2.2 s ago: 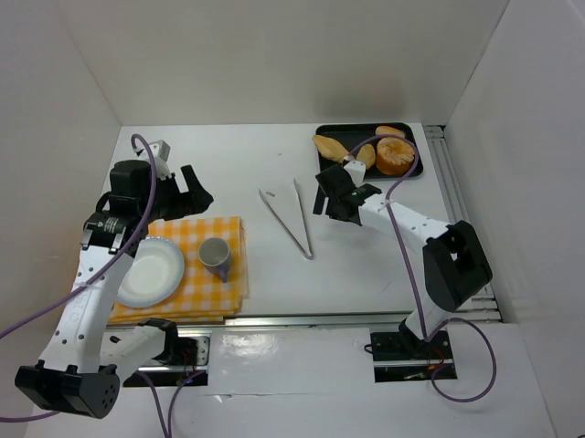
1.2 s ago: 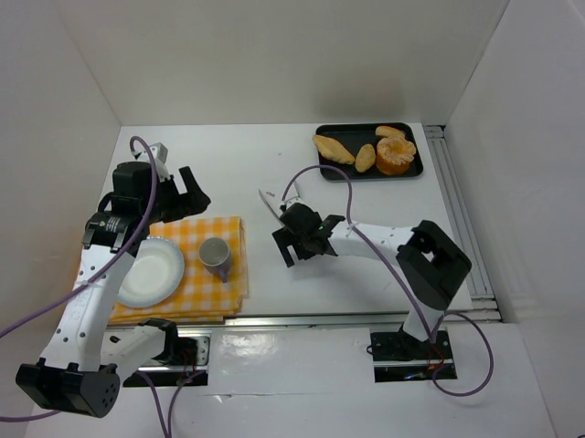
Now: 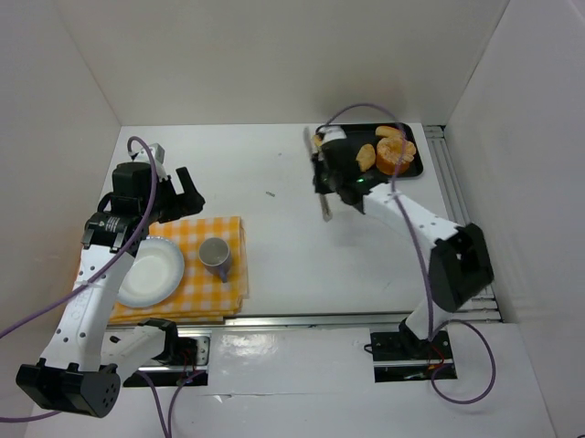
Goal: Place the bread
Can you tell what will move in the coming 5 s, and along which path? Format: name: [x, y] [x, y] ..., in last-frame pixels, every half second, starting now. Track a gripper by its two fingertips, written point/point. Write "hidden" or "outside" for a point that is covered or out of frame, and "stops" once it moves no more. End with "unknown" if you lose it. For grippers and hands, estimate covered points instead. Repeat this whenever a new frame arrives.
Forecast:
metal tongs: [317, 173] [386, 170] [419, 172] [416, 171] [412, 170] [413, 168] [416, 165] [358, 152] [242, 203] [186, 241] [230, 204]
large round bread: [395, 156] [395, 156] [394, 156] [394, 156] [395, 156] [395, 156] [397, 151] [330, 134] [200, 204] [141, 259] [144, 262]
robot's left gripper: [172, 207]/[202, 199] [173, 207]/[203, 199] [176, 207]/[206, 200] [176, 207]/[206, 200] [176, 207]/[206, 199] [176, 207]/[206, 199] [176, 207]/[206, 199] [161, 188]/[193, 180] [123, 165]/[158, 151] [124, 167]/[159, 153] [125, 169]/[160, 155]
robot's right gripper: [316, 182]/[320, 181] [403, 177]/[410, 181] [411, 171]/[421, 180] [411, 174]/[421, 185] [407, 169]/[417, 180] [408, 167]/[418, 178] [414, 169]/[416, 172] [379, 141]/[382, 142] [212, 222]/[215, 221] [188, 252]/[190, 250] [204, 215]/[214, 209]

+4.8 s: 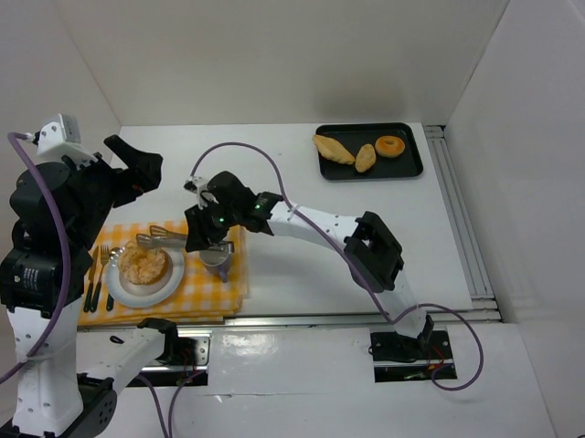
metal tongs: [186, 241] [279, 164] [387, 157] [397, 165] [401, 161] [402, 164] [341, 153] [242, 197] [195, 244] [189, 252] [198, 224]
orange ring-shaped bagel: [389, 146] [389, 146] [389, 146] [389, 145] [388, 146] [389, 145] [313, 127] [193, 187] [139, 248] [135, 263] [134, 265]
robot's left gripper: [125, 168]/[160, 154] [126, 169]/[160, 156] [135, 170]/[169, 157] [142, 168]/[176, 155] [145, 169]/[178, 157] [145, 168]/[178, 156] [143, 168]/[177, 156] [121, 159]/[157, 145] [117, 155]/[154, 141] stops
robot's right gripper: [187, 248]/[197, 242] [276, 167]/[289, 167] [391, 157]/[403, 166] [394, 169]/[404, 179] [396, 161]/[405, 172] [400, 166]/[401, 167] [371, 141]/[373, 142] [228, 215]/[230, 215] [191, 259]/[193, 258] [191, 260]/[196, 257] [199, 232]/[207, 228]

